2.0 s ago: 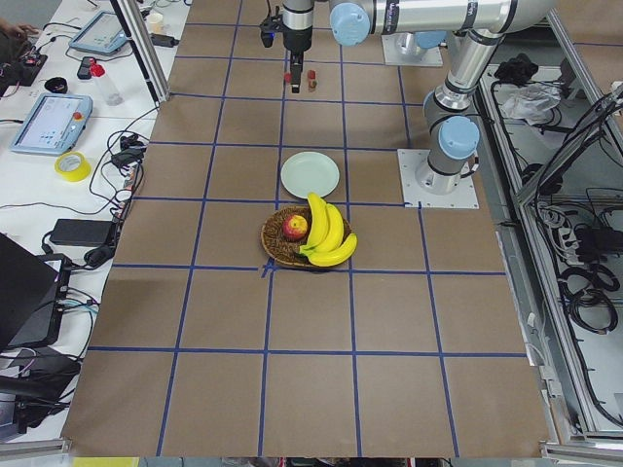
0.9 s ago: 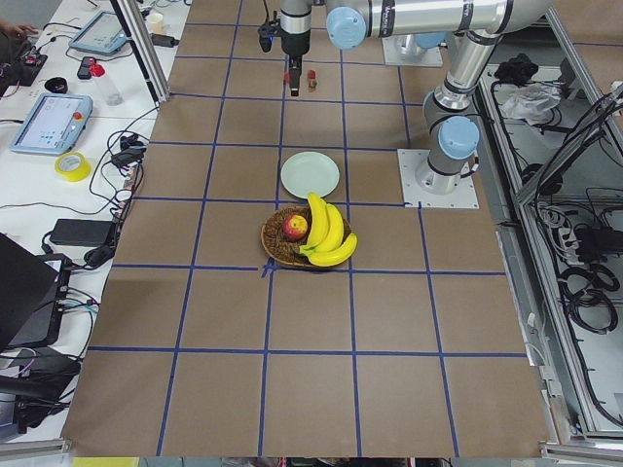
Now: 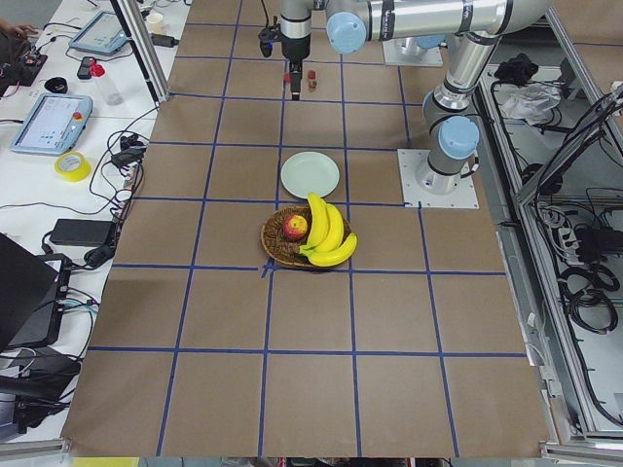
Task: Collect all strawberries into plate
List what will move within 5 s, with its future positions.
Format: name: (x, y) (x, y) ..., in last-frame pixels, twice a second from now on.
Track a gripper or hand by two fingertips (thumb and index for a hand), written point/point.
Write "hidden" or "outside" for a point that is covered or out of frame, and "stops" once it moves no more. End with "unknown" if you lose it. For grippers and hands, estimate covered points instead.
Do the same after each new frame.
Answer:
red strawberry: (288, 78) (288, 78) (288, 78) (288, 78) (288, 78) (288, 78) (288, 78) (293, 86) (302, 103) (311, 117) (311, 118)
robot's right gripper: outside outside (286, 12)/outside (280, 51)/(285, 37) (282, 78)/(288, 64) (287, 85)/(293, 72) (289, 83)/(291, 77) (287, 83)/(289, 78) (301, 107)/(303, 102) (312, 120)/(314, 114) (308, 110)/(312, 96)

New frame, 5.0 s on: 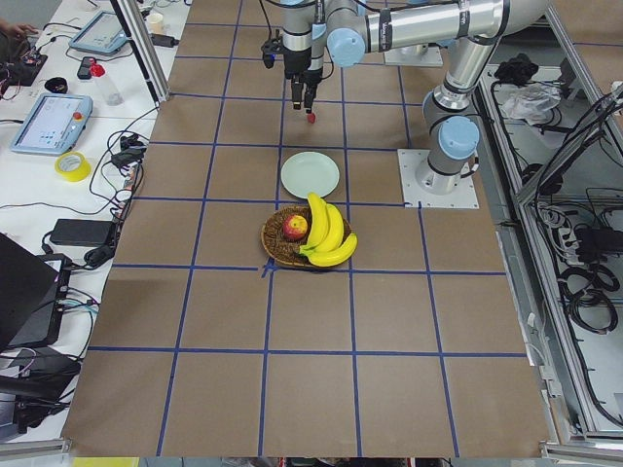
red strawberry: hidden (312, 84) (312, 84) (312, 84) (312, 84) (313, 87) (313, 96) (313, 104) (313, 110) stops
robot's left gripper: (297, 110)/(298, 91) (297, 110)/(298, 91) (299, 111)/(300, 92) (300, 111)/(301, 92) (301, 112)/(302, 93) (303, 115)/(303, 97) (302, 114)/(303, 97) (302, 114)/(303, 97) (300, 118)/(301, 100) (299, 114)/(300, 95) (302, 89)/(302, 70)
robot's right gripper: (309, 112)/(313, 97) (296, 76)/(301, 61) (302, 79)/(312, 65) (303, 87)/(318, 77) (308, 90)/(318, 83) (308, 87)/(313, 84) (305, 100)/(308, 96) (304, 109)/(308, 104) (297, 99)/(306, 87) (299, 71)/(307, 58) (309, 77)/(316, 64)

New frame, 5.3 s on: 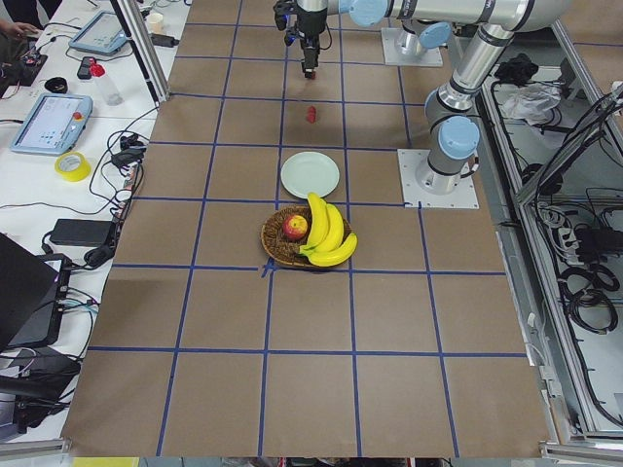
red strawberry: (311, 75) hidden (295, 88) (295, 95) (295, 105) (295, 110) stops
robot's left gripper: (308, 79)/(309, 59) (312, 78)/(313, 59) (312, 80)/(313, 61) (317, 85)/(317, 66) (318, 86)/(318, 67) (316, 86)/(317, 67) (315, 91)/(315, 71) (307, 93)/(307, 74) (298, 96)/(299, 78) (296, 104)/(297, 86) (293, 112)/(295, 94)
robot's right gripper: (310, 79)/(316, 68) (310, 77)/(313, 73) (299, 86)/(302, 82) (293, 107)/(297, 104) (293, 108)/(302, 98) (290, 62)/(296, 49) (293, 17)/(297, 3) outside outside stops

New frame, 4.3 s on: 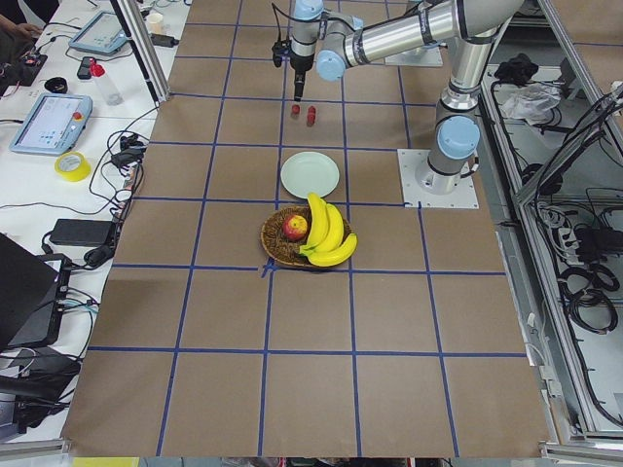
red strawberry: (295, 110) (295, 110) (295, 110) (294, 112) (289, 126) (285, 139) (296, 166) (303, 183) (304, 186) stops
person's hand: (33, 27)/(39, 32) (34, 27)/(40, 32) (34, 27)/(41, 31) (37, 25)/(44, 30) (50, 18)/(59, 23) (64, 12)/(74, 15) (59, 11)/(67, 15) (52, 14)/(58, 18) (47, 18)/(51, 23) (43, 21)/(45, 27) (42, 22)/(44, 28)
robot's left gripper: (297, 101)/(298, 83) (293, 108)/(295, 90) (294, 115)/(296, 99) (293, 112)/(294, 105) (280, 108)/(281, 101) (281, 141)/(282, 135) (298, 173)/(298, 167) (303, 186)/(303, 178) (302, 179)/(301, 160) (306, 150)/(300, 134) (314, 129)/(303, 115)

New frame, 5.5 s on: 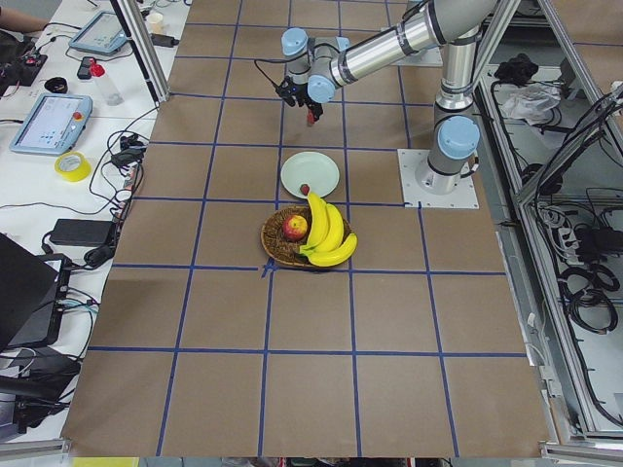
red strawberry: (311, 118) (311, 119) (309, 120) (306, 120) (302, 119) (304, 140) (305, 161) (304, 171) (302, 176) (300, 181) (300, 181)
person's hand: (42, 22)/(43, 28) (42, 22)/(43, 28) (42, 22)/(43, 28) (42, 22)/(43, 28) (42, 22)/(43, 28) (43, 21)/(45, 27) (44, 21)/(47, 26) (46, 19)/(50, 21) (47, 18)/(52, 16) (47, 17)/(53, 14) (43, 21)/(46, 24)
robot's left gripper: (317, 121)/(303, 108) (319, 122)/(303, 112) (320, 124)/(304, 116) (315, 122)/(308, 117) (303, 123)/(298, 118) (296, 143)/(292, 137) (306, 167)/(303, 161) (308, 171)/(301, 156) (307, 142)/(296, 127) (309, 116)/(294, 103) (311, 109)/(295, 96)

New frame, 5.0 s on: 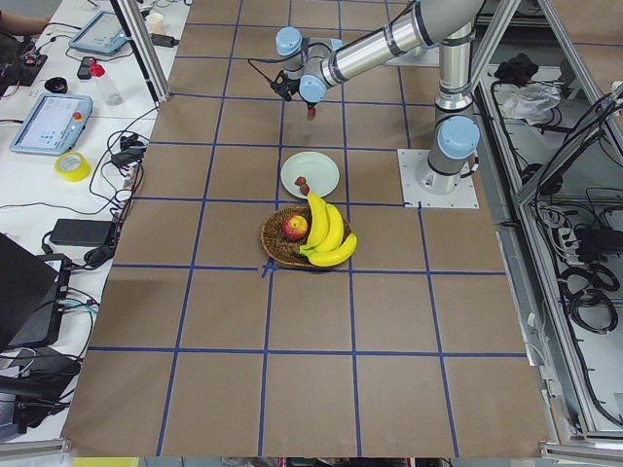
red strawberry: (311, 113) (311, 114) (308, 117) (303, 122) (299, 128) (308, 147) (321, 171) (328, 184) stops
robot's left gripper: (311, 109)/(295, 96) (318, 114)/(303, 103) (314, 113)/(306, 107) (306, 110)/(303, 107) (298, 123)/(296, 120) (303, 149)/(301, 147) (309, 157)/(302, 145) (298, 135)/(289, 118) (290, 102)/(286, 81) (299, 90)/(299, 69) (305, 89)/(305, 68)

